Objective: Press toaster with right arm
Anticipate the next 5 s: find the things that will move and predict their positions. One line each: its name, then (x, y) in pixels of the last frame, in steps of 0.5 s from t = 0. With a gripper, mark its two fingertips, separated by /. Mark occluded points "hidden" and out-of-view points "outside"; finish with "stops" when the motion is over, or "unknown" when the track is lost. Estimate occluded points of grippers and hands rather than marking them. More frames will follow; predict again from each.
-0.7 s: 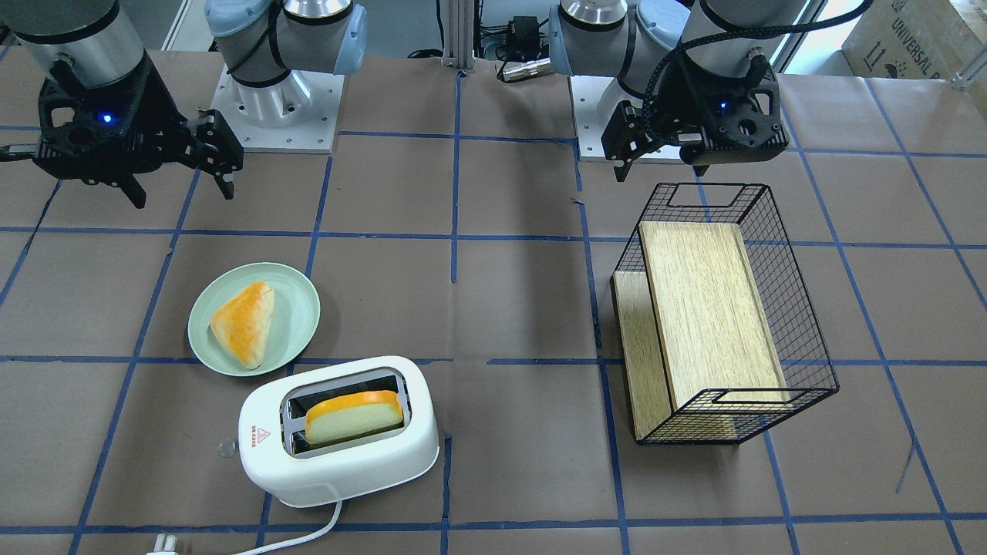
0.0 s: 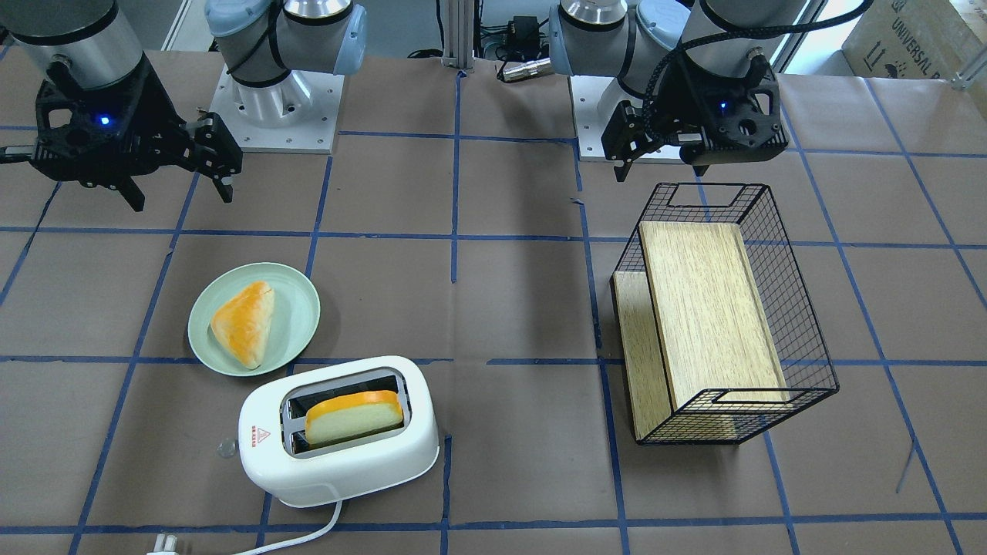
left gripper: (139, 210)/(228, 202) (153, 261)/(215, 253) (167, 313)/(201, 305) (181, 364)/(188, 356) (193, 402)/(197, 392) (204, 432)/(207, 421) (214, 440)/(217, 430) (224, 447)/(226, 439) (231, 453)/(233, 445) stops

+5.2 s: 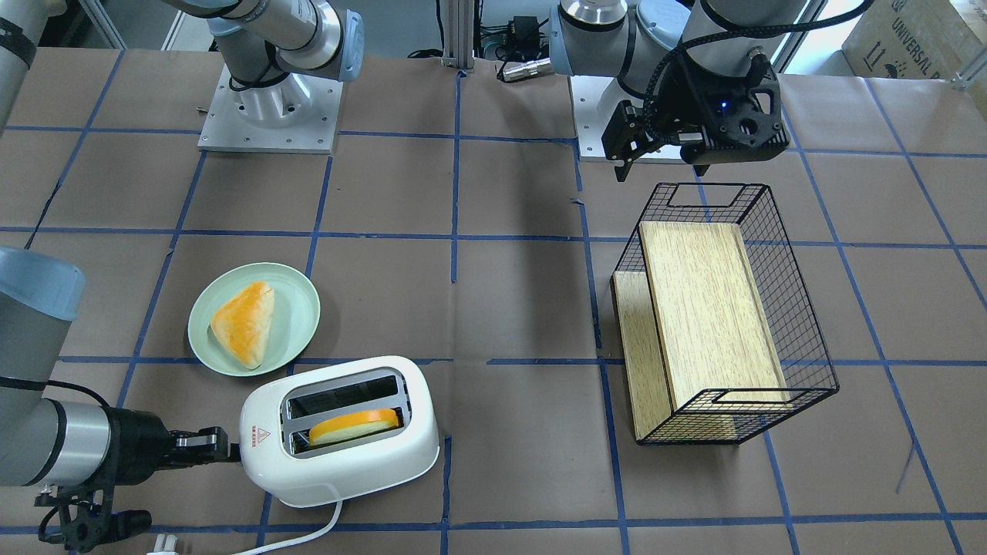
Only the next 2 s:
left gripper: (237, 458)/(239, 449) (210, 466)/(213, 457) (182, 411)/(217, 404) (154, 348)/(226, 342) (136, 307)/(231, 302)

